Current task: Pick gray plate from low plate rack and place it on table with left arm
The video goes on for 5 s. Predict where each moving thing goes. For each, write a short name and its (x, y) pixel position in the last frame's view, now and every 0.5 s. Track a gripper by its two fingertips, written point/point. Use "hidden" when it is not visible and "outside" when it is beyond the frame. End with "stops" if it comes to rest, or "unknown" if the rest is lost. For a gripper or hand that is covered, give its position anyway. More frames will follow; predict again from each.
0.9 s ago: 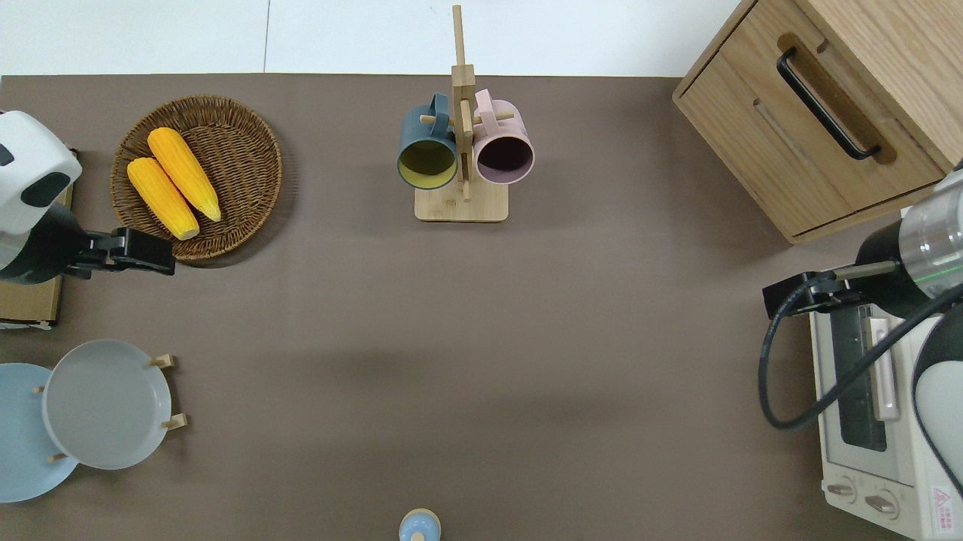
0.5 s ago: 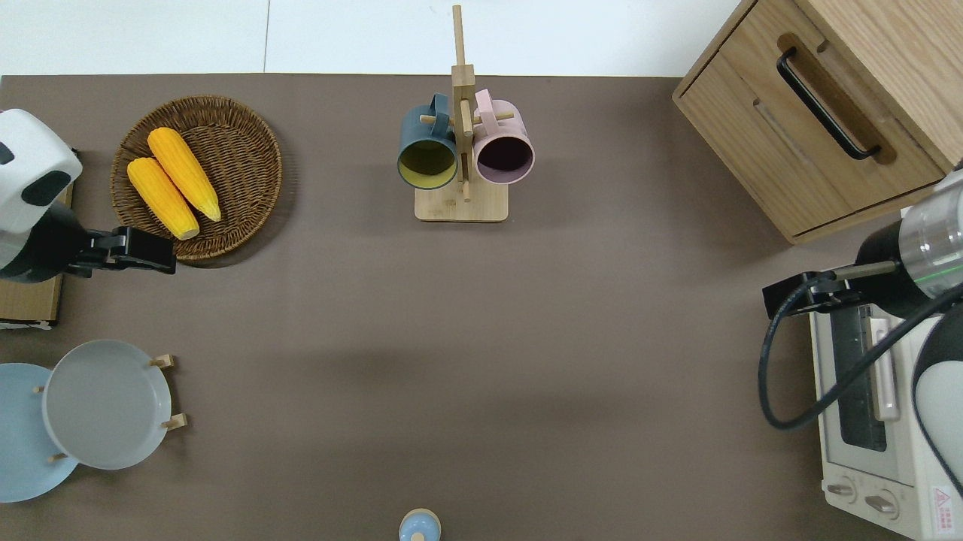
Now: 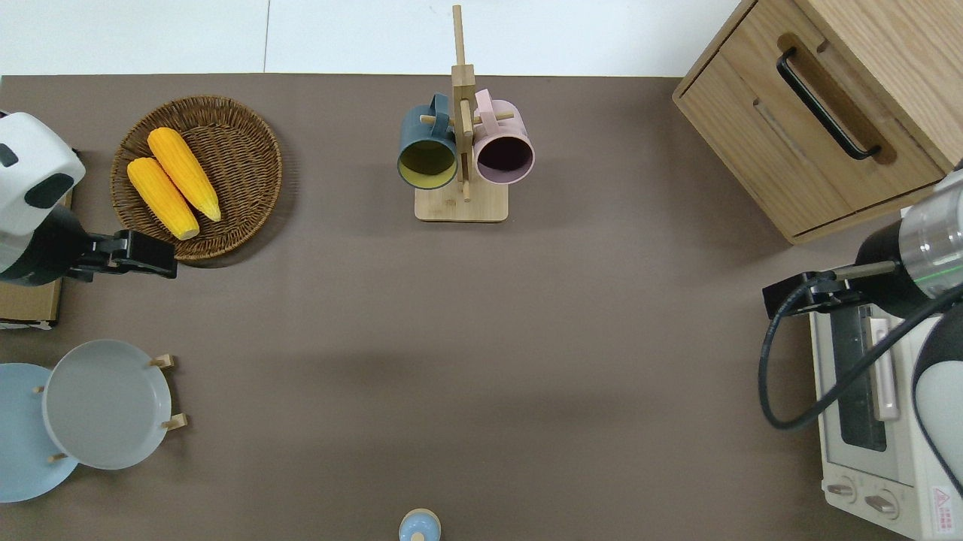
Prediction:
gray plate: (107, 404) (107, 404) (107, 404) (107, 404) (107, 404) (107, 404) (107, 404) (108, 404) (103, 405) (102, 402) (138, 386)
left gripper: (174, 255)/(176, 270) (173, 278)/(176, 293) (181, 323)/(182, 337) (165, 344)/(164, 356) (109, 355)/(109, 367) (87, 375)/(86, 387) (96, 385)/(89, 396) (91, 392)/(84, 400) (80, 391)/(77, 397) (76, 388)/(74, 394) (98, 381)/(96, 387)

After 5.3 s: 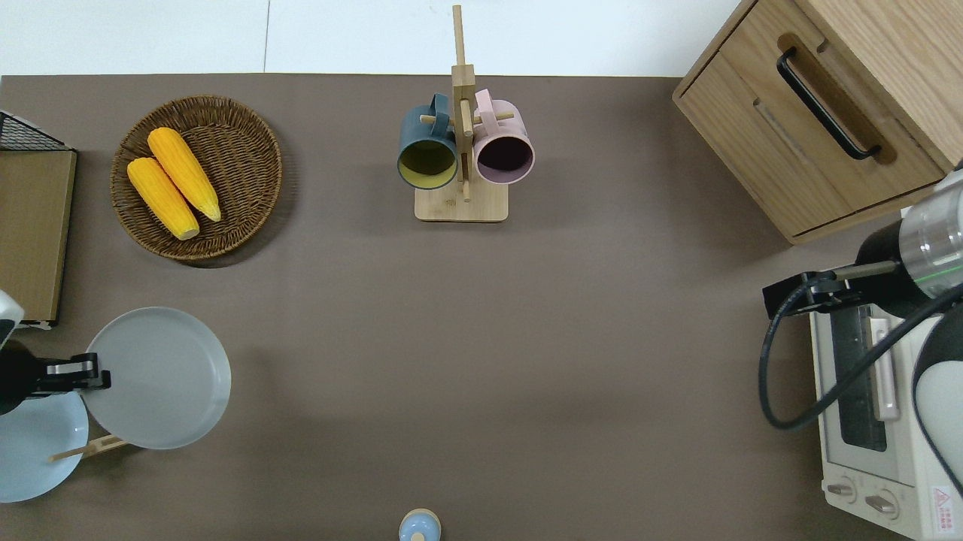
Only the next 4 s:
gray plate: (156, 377) (232, 362) (265, 360) (281, 364) (291, 367) (297, 367) stops
left gripper: (110, 377)/(108, 383) (189, 356)/(188, 362) (224, 352)/(222, 357) (244, 356)/(242, 361) (254, 359)/(253, 365) (257, 355)/(254, 361) (245, 344)/(240, 350) (200, 321)/(196, 327) (170, 310)/(167, 317)

